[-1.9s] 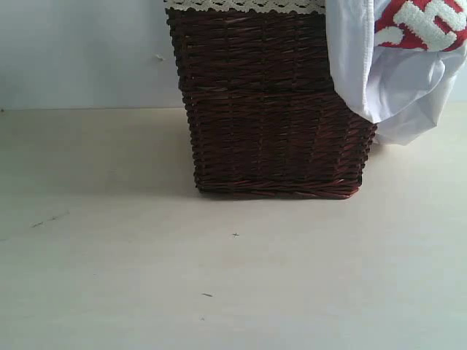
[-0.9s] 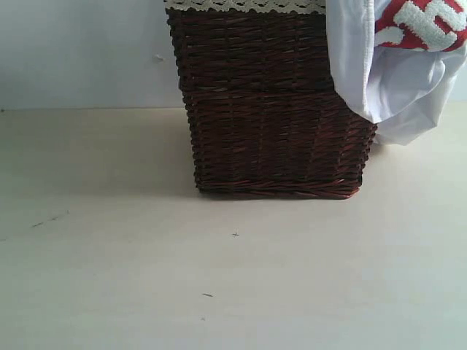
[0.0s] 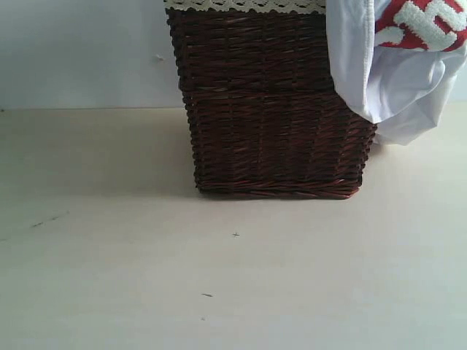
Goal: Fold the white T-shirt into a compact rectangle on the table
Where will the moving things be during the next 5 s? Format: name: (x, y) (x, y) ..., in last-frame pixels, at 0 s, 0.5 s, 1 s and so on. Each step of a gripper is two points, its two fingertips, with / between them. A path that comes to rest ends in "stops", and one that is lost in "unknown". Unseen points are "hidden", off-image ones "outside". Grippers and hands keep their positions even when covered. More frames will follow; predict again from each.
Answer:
white T-shirt with red lettering: (394, 55) (394, 55) (389, 53) (414, 64) (443, 121) (460, 88) (461, 90) (438, 58) (423, 95) (420, 180) (402, 234)
robot's right gripper: outside outside outside outside outside outside outside outside outside outside (373, 43)/(376, 43)

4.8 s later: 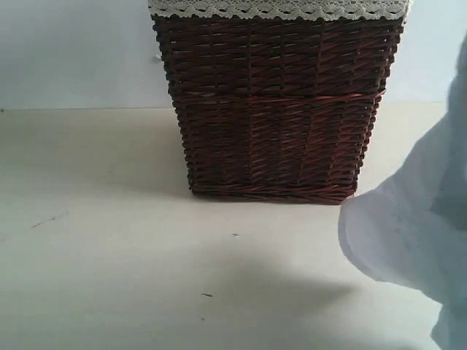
white T-shirt with red lettering: (420, 226) (376, 246) (333, 266) (304, 286) (277, 306) (277, 306) (277, 306) (277, 306) (277, 306) (278, 306) (282, 306)
robot's left gripper: outside outside outside outside outside outside outside outside (123, 235)/(147, 241) (191, 254)/(214, 268) (206, 280)/(214, 285)
robot's right gripper: outside (339, 40)/(341, 40) (214, 124)/(217, 122) (137, 178)/(169, 156) (252, 185)/(279, 157) (288, 156)/(309, 135) (311, 157)/(331, 135) stops

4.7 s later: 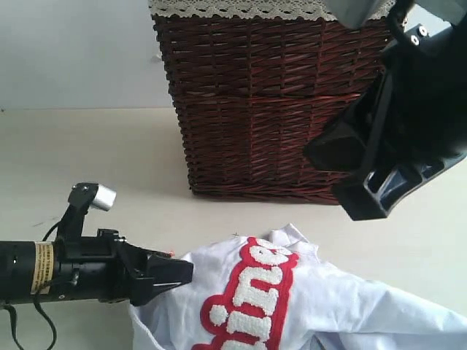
white T-shirt with red lettering: (279, 306) (285, 306) (230, 241) (175, 176) (133, 125) (141, 132) (150, 139) (219, 113) (305, 191) (339, 226) (339, 226)
robot's left gripper: (190, 262)/(214, 275) (214, 280)/(217, 282) (159, 144)/(163, 144) outside outside outside outside (90, 9)/(93, 7) (126, 96)/(142, 99) outside outside
robot's right gripper: (310, 159)/(330, 137) (309, 160)/(329, 138) (309, 160)/(329, 138) (296, 191)/(318, 157) (246, 239)/(271, 190) (259, 194)/(286, 154) (286, 179)/(287, 178) outside (370, 42)/(372, 41) (364, 47)/(365, 45) (361, 48)/(363, 46)

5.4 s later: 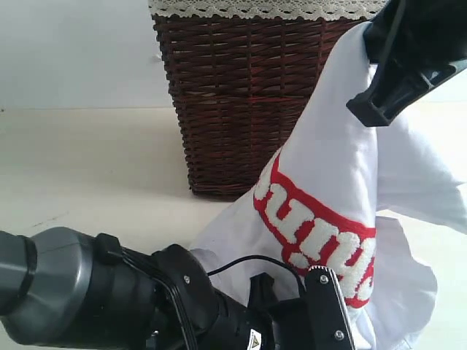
white T-shirt with red lettering: (339, 226) (328, 228) (272, 250) (140, 248) (114, 257) (107, 257) (103, 254) (98, 252) (164, 190) (187, 173) (203, 179)
robot's left gripper: outside outside (143, 168)/(145, 171) outside outside outside outside outside outside outside (73, 31)/(76, 33)
robot's right gripper: (361, 48)/(363, 47) (362, 52)/(364, 49) (376, 66)/(409, 29) (300, 254)/(303, 200) (271, 329)/(273, 269) outside/(206, 346) outside/(204, 340) (254, 320)/(254, 312) (414, 65)/(419, 57) outside outside

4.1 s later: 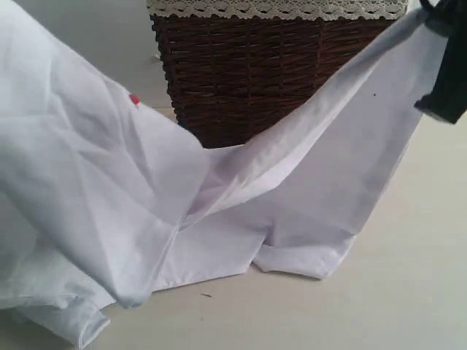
white T-shirt with red lettering: (175, 168) (191, 174) (207, 181) (215, 193) (199, 217) (183, 242) (181, 268) (195, 295) (208, 321) (209, 320) (223, 314)
robot's left gripper: outside outside (134, 78)/(136, 80) outside outside outside outside outside/(1, 275) outside (67, 276)/(68, 276) (89, 305)/(90, 305)
robot's right gripper: (442, 21)/(447, 12) outside outside outside outside outside (461, 286)/(460, 271) outside outside (347, 298)/(348, 297) (359, 272)/(359, 272)

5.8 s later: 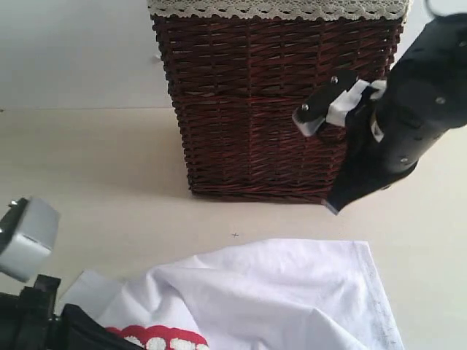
white T-shirt with red lettering: (230, 310) (230, 310) (229, 310) (228, 310) (225, 308) (214, 297) (207, 287) (201, 277) (200, 277) (194, 277) (175, 276)
robot's left gripper: outside outside (184, 337)/(185, 347) (134, 251)/(136, 252) (130, 315)/(148, 333) (153, 221)/(153, 223) (112, 174)/(137, 203) (135, 291)/(125, 329) outside outside outside
robot's right gripper: (362, 181)/(362, 181) (358, 167)/(358, 167) (356, 169)/(356, 168) (356, 170)/(356, 170) (352, 173)/(352, 173) (350, 174)/(350, 174) (347, 174)/(347, 174) stops

